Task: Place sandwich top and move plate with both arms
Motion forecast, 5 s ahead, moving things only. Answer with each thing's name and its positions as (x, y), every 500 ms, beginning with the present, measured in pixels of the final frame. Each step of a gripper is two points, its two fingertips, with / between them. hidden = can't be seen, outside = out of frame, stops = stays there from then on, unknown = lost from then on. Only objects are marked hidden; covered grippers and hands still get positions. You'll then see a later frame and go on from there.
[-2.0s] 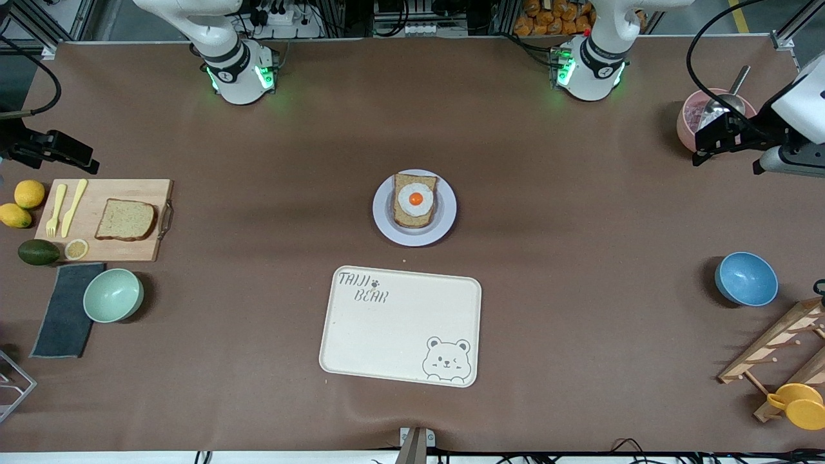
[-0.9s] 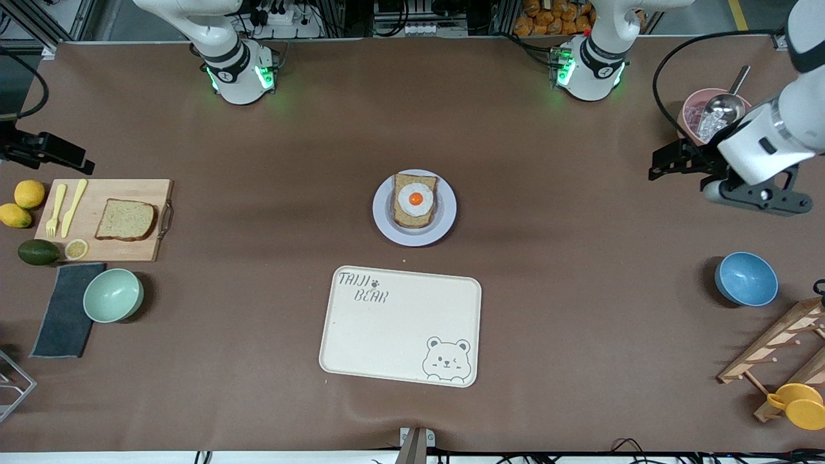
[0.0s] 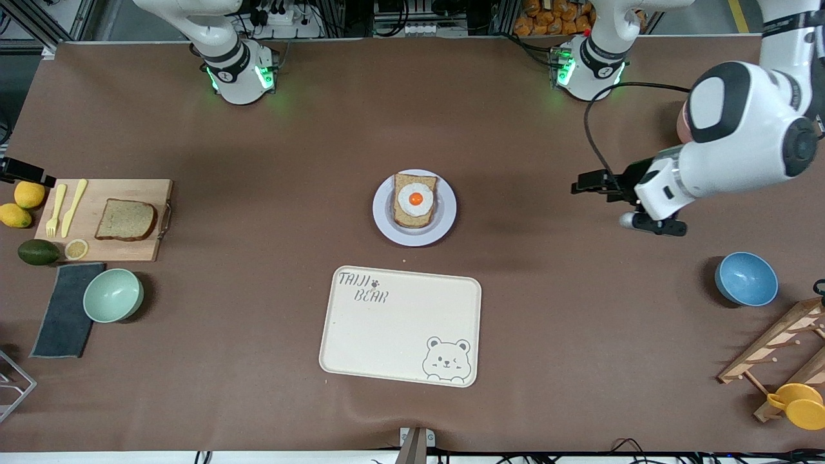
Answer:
plain bread slice: (126, 220) (126, 220) (126, 220) (126, 220) (126, 220) (126, 220) (126, 220) (128, 222) (150, 225) (208, 226) (282, 224)
robot's left gripper: (571, 190)/(604, 197) (528, 189)/(558, 196) (512, 187)/(539, 196) (492, 184)/(515, 194) (476, 186)/(497, 195) (489, 202)/(507, 207) (494, 207)/(510, 210) (493, 204)/(510, 210) (492, 197)/(507, 208) (501, 199)/(516, 211) (501, 199)/(516, 211)
robot's right gripper: (15, 179)/(52, 183) (35, 189)/(68, 190) (58, 205)/(85, 203) (76, 216)/(99, 213) (93, 221)/(111, 218) (100, 223)/(109, 221) (104, 224)/(108, 223) (104, 227)/(107, 226) (114, 225)/(116, 224) (180, 228)/(182, 228) (255, 225)/(258, 225)

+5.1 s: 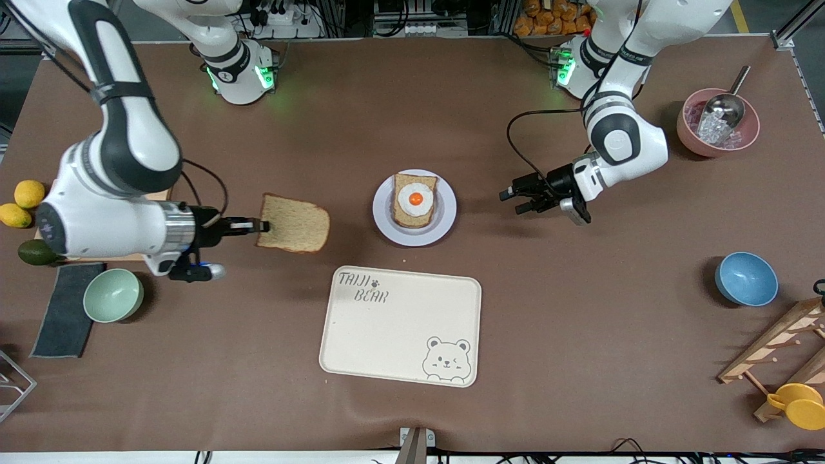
plain bread slice: (294, 224) (377, 223) (401, 206) (415, 198) (418, 198) (418, 198) (418, 198) (417, 199) (414, 200) (411, 201) (410, 218)
round lavender plate: (414, 208) (414, 208) (414, 208) (414, 208) (414, 208) (414, 208) (414, 208) (414, 208) (411, 208) (409, 209) (409, 226)
bread slice with fried egg: (415, 201) (415, 201) (415, 201) (415, 201) (415, 201) (415, 201) (415, 201) (415, 201) (412, 202) (409, 202) (408, 219)
robot's left gripper: (501, 199)/(515, 211) (500, 198)/(515, 210) (494, 194)/(508, 207) (476, 191)/(490, 202) (461, 199)/(475, 208) (457, 206)/(470, 214) (449, 206)/(462, 213) (445, 206)/(457, 213) (448, 212)/(449, 213) stops
robot's right gripper: (268, 226)/(271, 226) (349, 225)/(352, 224) (376, 210)/(379, 209) (391, 200)/(394, 199) (391, 200)/(401, 198) (358, 212)/(388, 210) (285, 214)/(317, 217) (183, 212)/(217, 216) (96, 184)/(137, 191) (29, 143)/(80, 151) (18, 156)/(71, 163)

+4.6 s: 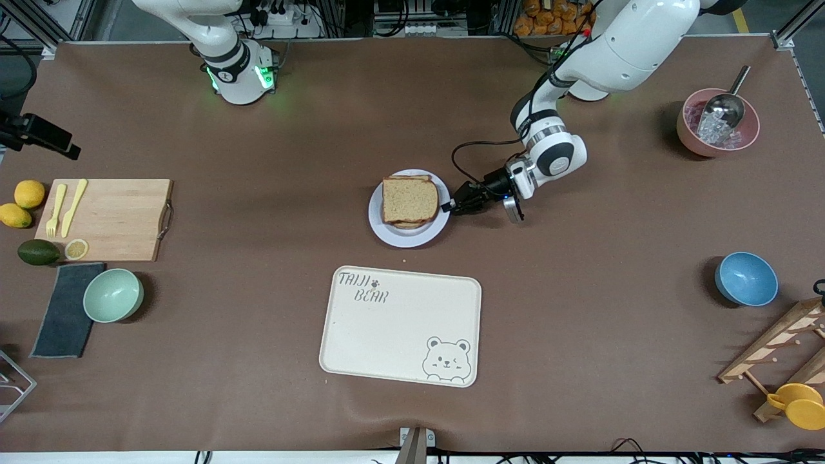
plain bread slice: (410, 201) (410, 223) (411, 246) (410, 269) (403, 289) (396, 300) (395, 310) stops
round lavender plate: (409, 209) (409, 231) (409, 253) (408, 275) (402, 294) (396, 304) (395, 312) stops
bread slice with fried egg: (409, 202) (408, 224) (407, 245) (405, 267) (399, 286) (392, 296) (392, 303) stops
robot's left gripper: (443, 210)/(443, 211) (443, 216)/(444, 217) (448, 238)/(448, 239) (446, 269)/(447, 270) (444, 289)/(444, 289) (432, 296)/(432, 296) (432, 303)/(434, 306) (442, 306)/(451, 312) (461, 310)/(478, 310) (486, 316)/(509, 315) (542, 330)/(571, 336)

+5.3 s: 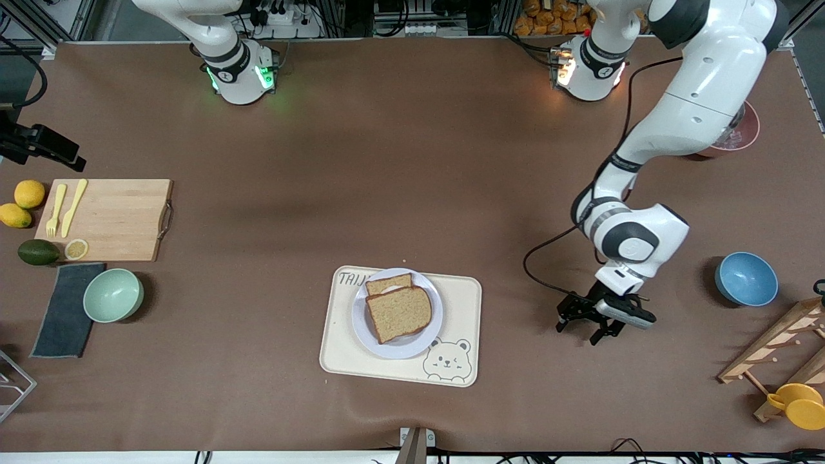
robot's left gripper: (560, 331)/(592, 343) (586, 329)/(615, 347) (586, 329)/(615, 347) (589, 326)/(616, 345) (587, 325)/(615, 344) (586, 324)/(613, 343) (586, 323)/(612, 343) (582, 321)/(608, 340) (581, 319)/(606, 338) stops

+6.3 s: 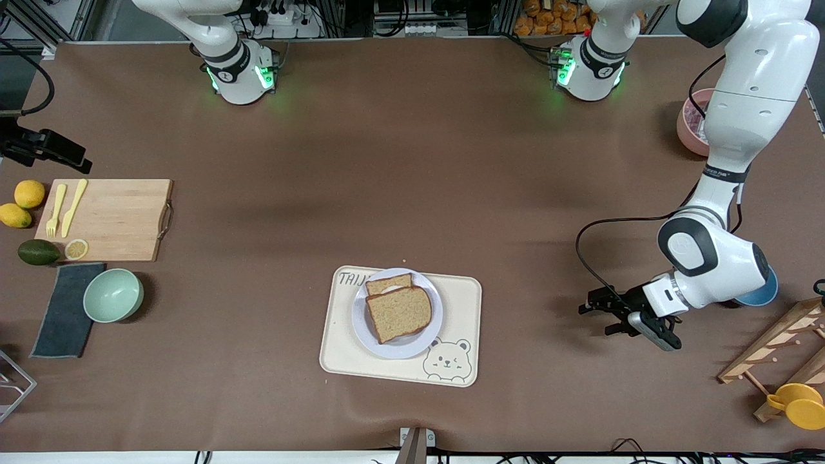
robot's left gripper: (580, 313)/(605, 332) (580, 312)/(604, 331) (581, 311)/(606, 330) (581, 311)/(606, 330) (585, 310)/(611, 328) (603, 314)/(631, 330) (648, 300)/(682, 317) (646, 298)/(681, 315) (661, 285)/(702, 300) (660, 250)/(708, 258) (676, 193)/(729, 195)
robot's right gripper: (35, 161)/(87, 168) (36, 161)/(88, 168) (38, 162)/(90, 168) (38, 162)/(90, 169) (38, 162)/(90, 169) (38, 161)/(90, 167) (26, 159)/(77, 166) (16, 157)/(69, 162) (17, 157)/(70, 161) (17, 156)/(71, 158) (10, 151)/(63, 155)

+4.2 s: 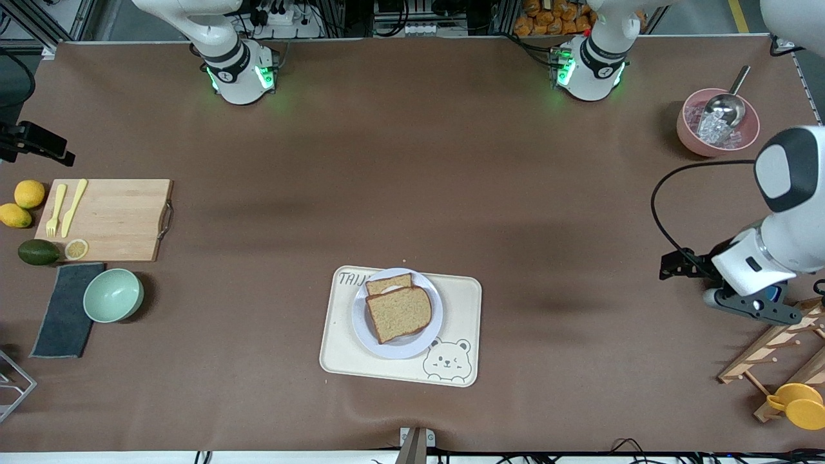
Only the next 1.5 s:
robot's left gripper: (662, 275)/(707, 287) (664, 227)/(715, 231) (677, 174)/(732, 177) (679, 161)/(735, 169)

